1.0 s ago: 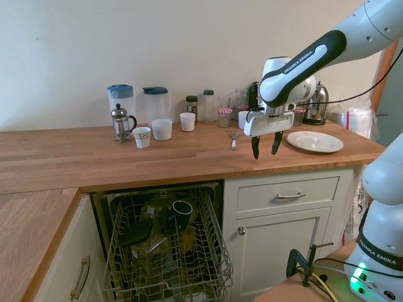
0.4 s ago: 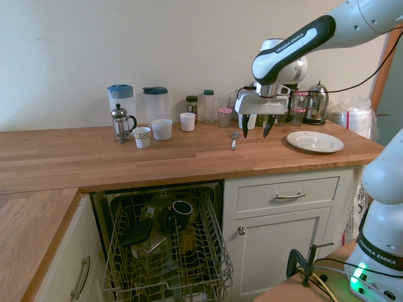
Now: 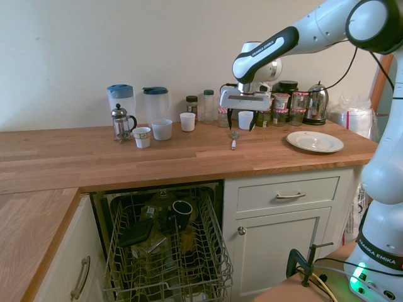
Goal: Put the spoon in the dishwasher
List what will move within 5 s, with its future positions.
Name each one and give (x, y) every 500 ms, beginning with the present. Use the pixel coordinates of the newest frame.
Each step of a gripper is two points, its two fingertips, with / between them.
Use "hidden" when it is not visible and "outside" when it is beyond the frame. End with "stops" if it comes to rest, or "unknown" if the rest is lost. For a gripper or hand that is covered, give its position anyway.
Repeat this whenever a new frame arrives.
metal spoon with white handle: (234, 140) (234, 140) (234, 140) (234, 140) (234, 140) (234, 140) (233, 140) (226, 139) (219, 146) (211, 178) (201, 210)
robot gripper: (230, 130)/(249, 131) (228, 134)/(246, 136) (227, 138)/(244, 140) (227, 140)/(244, 142) (228, 141)/(243, 143) (232, 141)/(239, 142) (233, 141)/(235, 141) (225, 139)/(228, 139) (217, 146)/(221, 146) (208, 176)/(212, 176) (197, 206)/(200, 206)

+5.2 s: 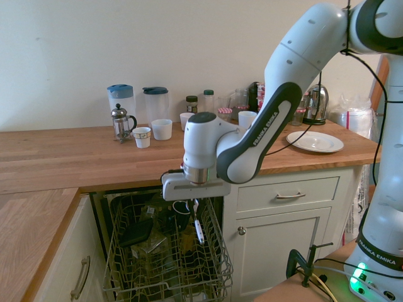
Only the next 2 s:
metal spoon with white handle: (196, 223) (198, 259) (198, 262) (198, 268) (197, 274)
robot gripper: (193, 218)/(196, 218) (195, 253)/(198, 252) (194, 256)/(201, 255) (191, 246)/(205, 244) (188, 237)/(208, 234)

